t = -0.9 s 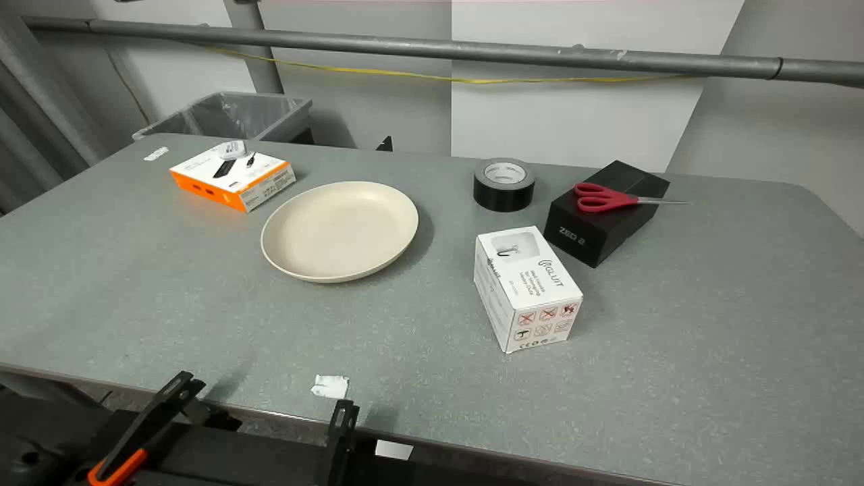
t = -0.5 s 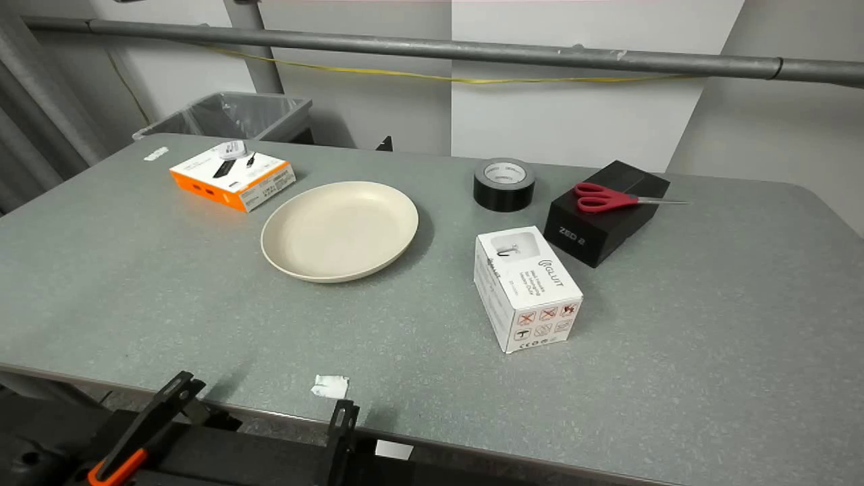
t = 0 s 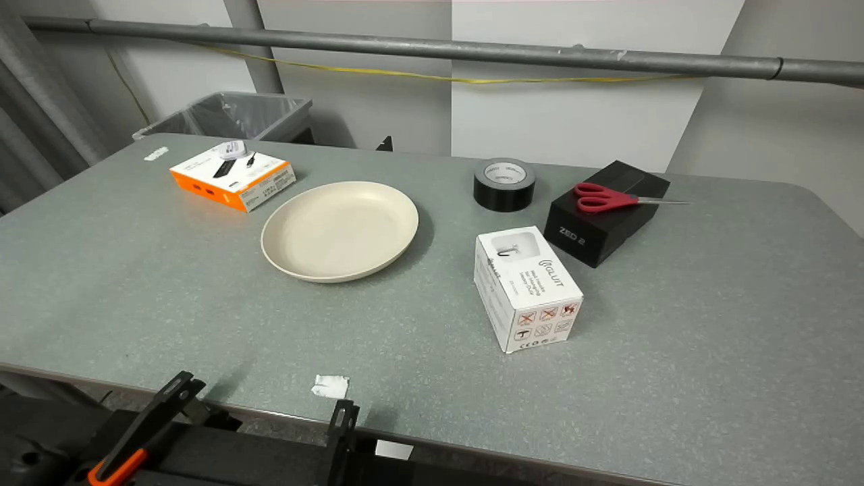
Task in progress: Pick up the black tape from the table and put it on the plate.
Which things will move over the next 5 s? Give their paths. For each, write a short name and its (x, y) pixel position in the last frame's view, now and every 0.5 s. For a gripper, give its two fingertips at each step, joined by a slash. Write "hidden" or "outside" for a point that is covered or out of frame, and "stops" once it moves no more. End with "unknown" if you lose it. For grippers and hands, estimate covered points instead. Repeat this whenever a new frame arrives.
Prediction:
black tape roll: (504, 185) (504, 185) (504, 185) (504, 185) (504, 185) (504, 185) (504, 185) (504, 185) (498, 178) (477, 151) (456, 129)
robot gripper: outside outside (394, 8)/(468, 19) (414, 63)/(476, 74) (439, 118)/(487, 130) (443, 125)/(490, 137) (445, 153)/(490, 164) (456, 172)/(495, 180) (461, 174)/(490, 179) (443, 147)/(465, 151) (425, 125)/(440, 127)

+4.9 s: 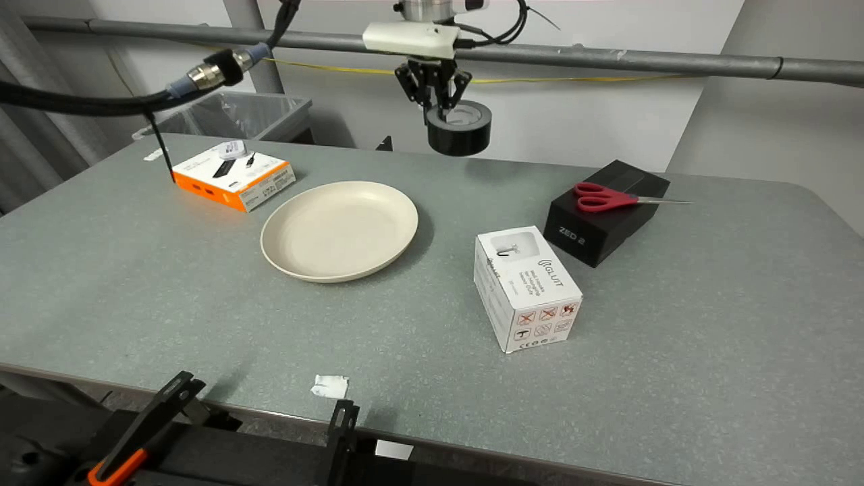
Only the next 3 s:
black tape roll: (459, 128) (440, 131) (421, 135) (383, 167) (352, 204) (346, 214) (344, 215)
robot gripper: (428, 124)/(443, 127) (407, 128)/(423, 131) (386, 132)/(402, 135) (346, 167)/(363, 169) (314, 206)/(333, 205) (301, 217)/(332, 215) (293, 219)/(333, 215)

